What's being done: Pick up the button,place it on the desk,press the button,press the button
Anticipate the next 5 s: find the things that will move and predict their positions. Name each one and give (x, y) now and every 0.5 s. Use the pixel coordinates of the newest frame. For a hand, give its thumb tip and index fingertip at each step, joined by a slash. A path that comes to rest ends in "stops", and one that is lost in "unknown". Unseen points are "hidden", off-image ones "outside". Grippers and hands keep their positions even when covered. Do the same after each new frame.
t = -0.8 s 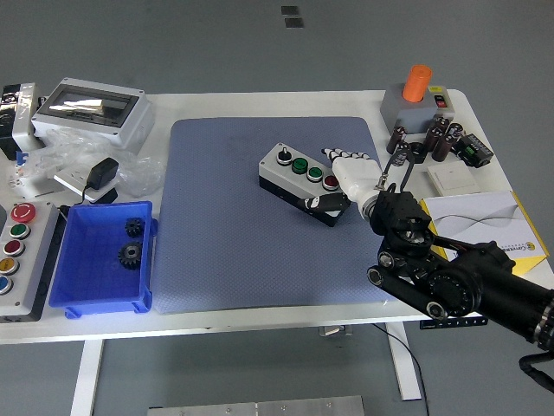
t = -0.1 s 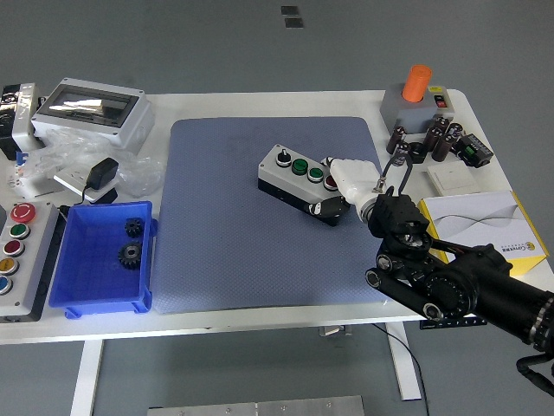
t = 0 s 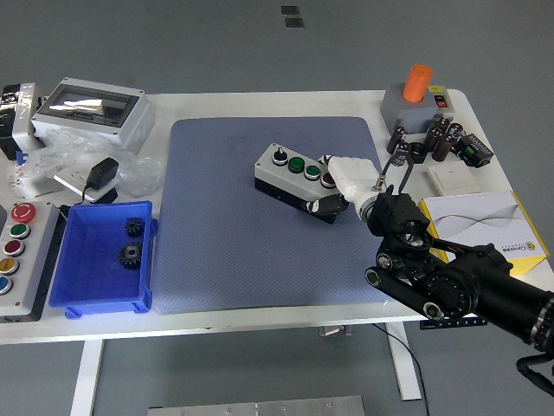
grey push-button box: (299, 183) (273, 172) (265, 221) stops
white five-fingered robot hand: (303, 205)/(320, 160) (280, 201)/(287, 146) (280, 245)/(274, 192) (284, 247)/(279, 195) (283, 246)/(272, 188) (282, 230)/(275, 164) (306, 224)/(286, 167) (325, 223)/(297, 185) (328, 225)/(302, 206) (323, 211)/(295, 189) (321, 170)/(297, 142)

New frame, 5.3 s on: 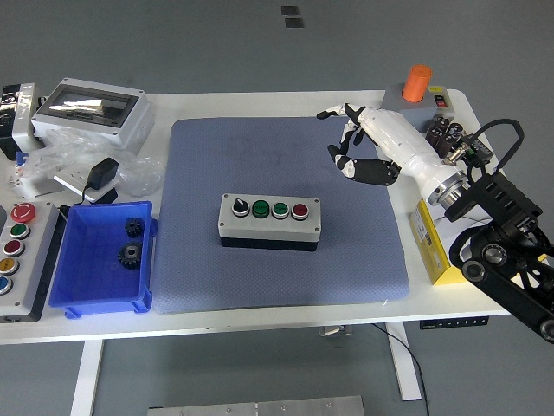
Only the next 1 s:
white five-fingered robot hand: (330, 147)/(318, 116) (321, 179)/(331, 109) (317, 193)/(329, 114)

